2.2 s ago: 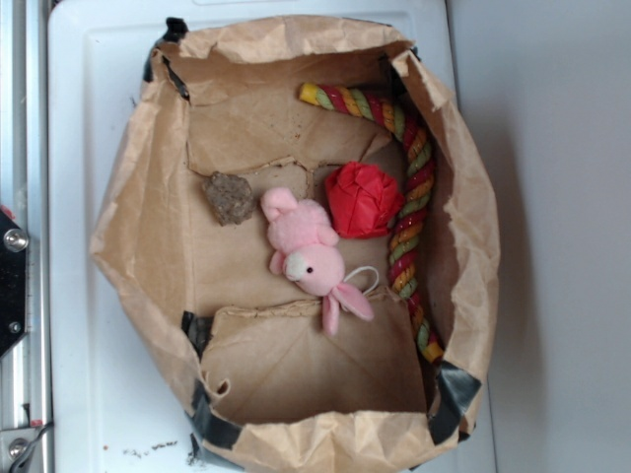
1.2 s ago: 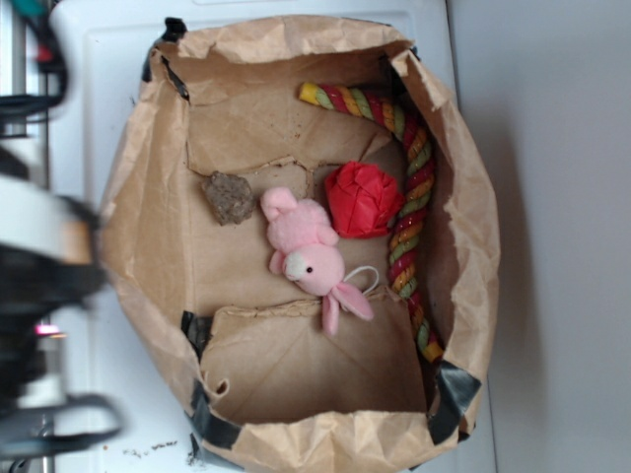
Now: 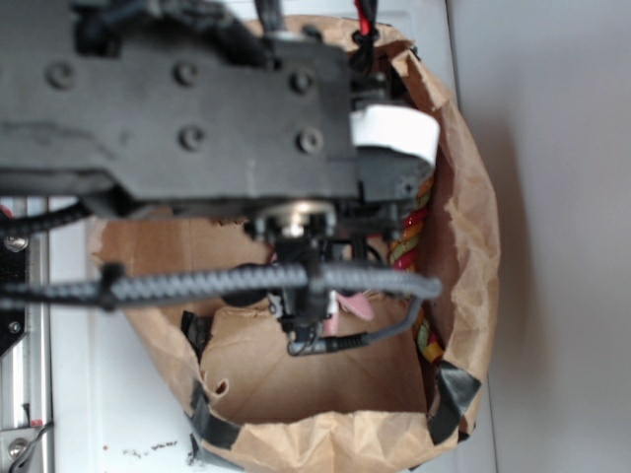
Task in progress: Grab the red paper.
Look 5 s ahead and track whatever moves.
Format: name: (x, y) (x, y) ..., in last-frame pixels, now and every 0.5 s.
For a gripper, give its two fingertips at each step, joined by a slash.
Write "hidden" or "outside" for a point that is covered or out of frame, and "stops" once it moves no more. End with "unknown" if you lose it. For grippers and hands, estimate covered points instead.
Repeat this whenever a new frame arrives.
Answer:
crumpled red paper: hidden hidden (369, 198) (369, 199) (358, 205) (351, 210) (355, 213) (357, 218) (357, 217) hidden (358, 212)
black robot gripper: (308, 278)/(304, 133) (341, 275)/(338, 140) (380, 263)/(378, 139) (398, 242)/(396, 142) (396, 225)/(394, 153) (396, 207)/(394, 175) (365, 206)/(363, 178) (319, 222)/(317, 189) (323, 246)/(321, 163) (343, 266)/(343, 146) (360, 271)/(359, 144)

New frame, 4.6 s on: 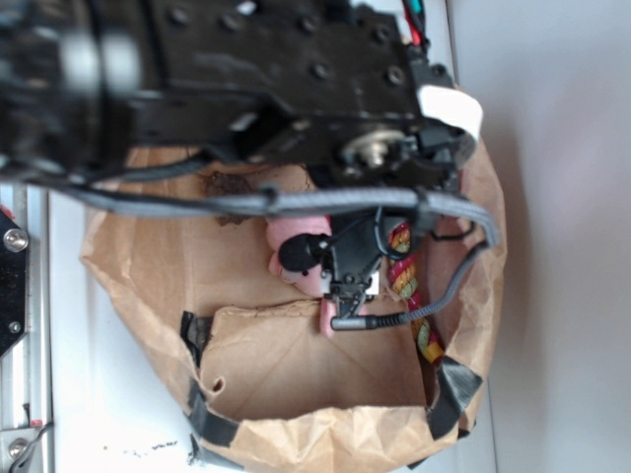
black robot gripper: (347, 270)/(347, 143) (364, 272)/(362, 144) (369, 270)/(367, 144) (371, 267)/(369, 143) (372, 266)/(370, 143) (372, 266)/(370, 143) (374, 263)/(372, 144) (372, 259)/(371, 145) (366, 258)/(372, 152) (362, 253)/(370, 157) (359, 248)/(368, 163)

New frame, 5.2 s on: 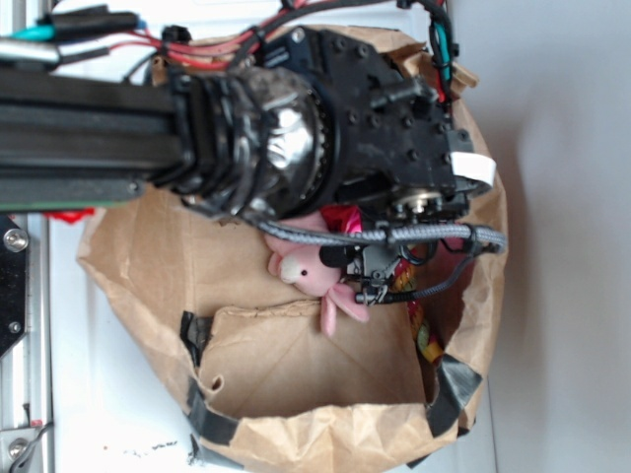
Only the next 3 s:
crumpled red paper: (355, 211) (352, 210) (346, 209) (340, 211) (336, 211) (304, 250) (315, 271)
pink plush bunny: (306, 255) (305, 255) (300, 257) (294, 259) (288, 259) (270, 279) (287, 307)
black robot gripper: (358, 246)/(367, 166) (354, 242)/(364, 173) (347, 242)/(359, 179) (340, 242)/(355, 182) (335, 242)/(352, 182) (302, 284)/(323, 216) (314, 307)/(335, 235)

